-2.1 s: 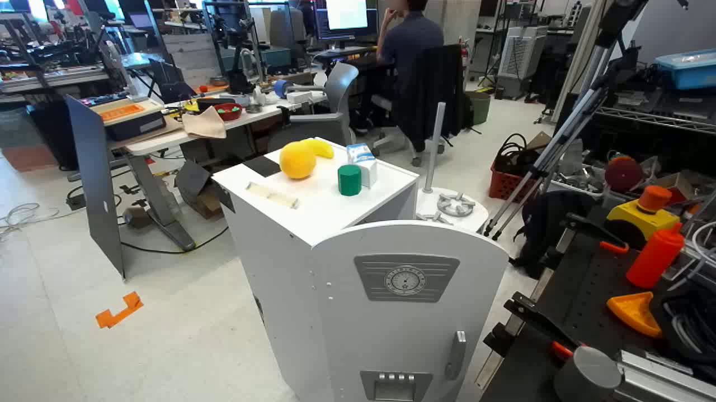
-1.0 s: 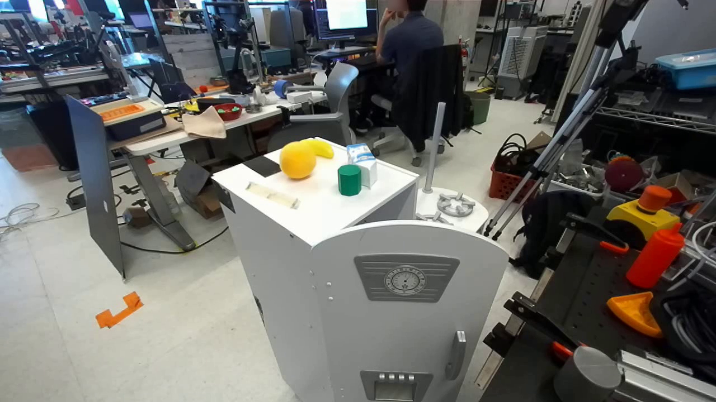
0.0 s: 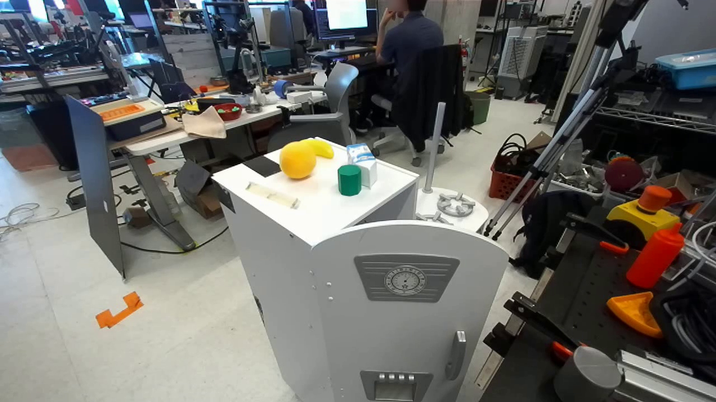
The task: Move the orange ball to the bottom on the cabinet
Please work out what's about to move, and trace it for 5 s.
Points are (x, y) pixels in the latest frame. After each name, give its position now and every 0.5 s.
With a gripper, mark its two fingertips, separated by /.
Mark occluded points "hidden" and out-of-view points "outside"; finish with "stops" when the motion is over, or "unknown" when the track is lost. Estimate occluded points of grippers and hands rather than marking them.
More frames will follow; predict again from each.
gripper: (604, 46)/(609, 31) (604, 46)/(609, 31) (604, 46)/(609, 31) (601, 48)/(606, 35) (540, 65)/(538, 62) (448, 92)/(434, 94) (373, 110)/(343, 112) (339, 127)/(303, 129) (325, 141)/(286, 144) (325, 146)/(285, 150) (325, 153)/(285, 157)

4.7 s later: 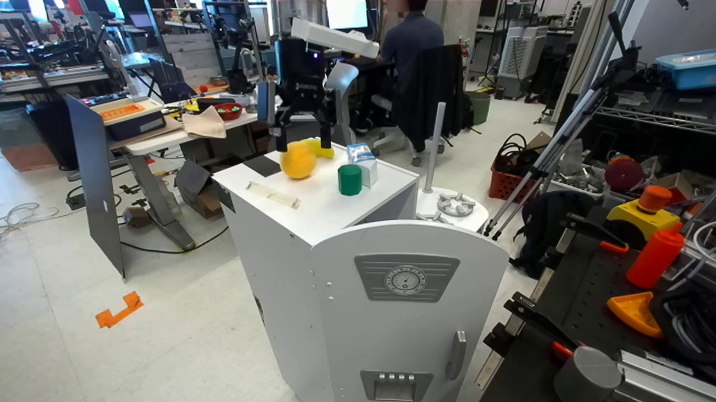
orange ball: (298, 160) (298, 160) (293, 160) (288, 159) (282, 161) (293, 163) (317, 166) (340, 177) (344, 188) stops
gripper: (326, 149)/(286, 153) (324, 155)/(284, 159) (311, 160)/(291, 163) (300, 159)/(294, 160) (292, 161)/(286, 162) (300, 162)/(295, 163) (332, 162)/(328, 163) (353, 175)/(349, 176) (356, 186)/(352, 188) stops

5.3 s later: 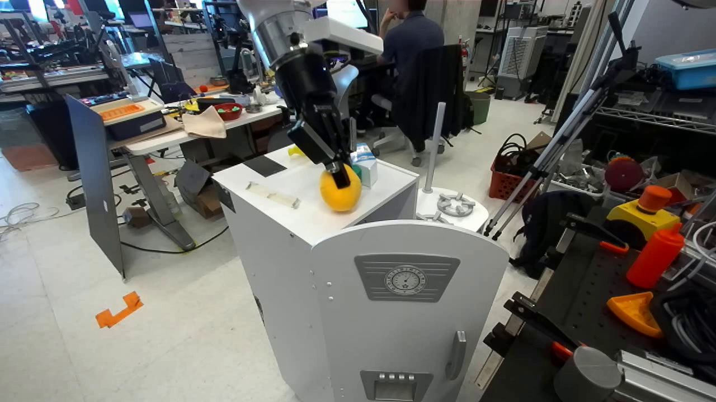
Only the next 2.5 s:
gripper: (352, 184)/(347, 186) (352, 184)/(345, 187) (357, 175)/(333, 186) (345, 156)/(310, 168) (310, 130)/(272, 138) unknown

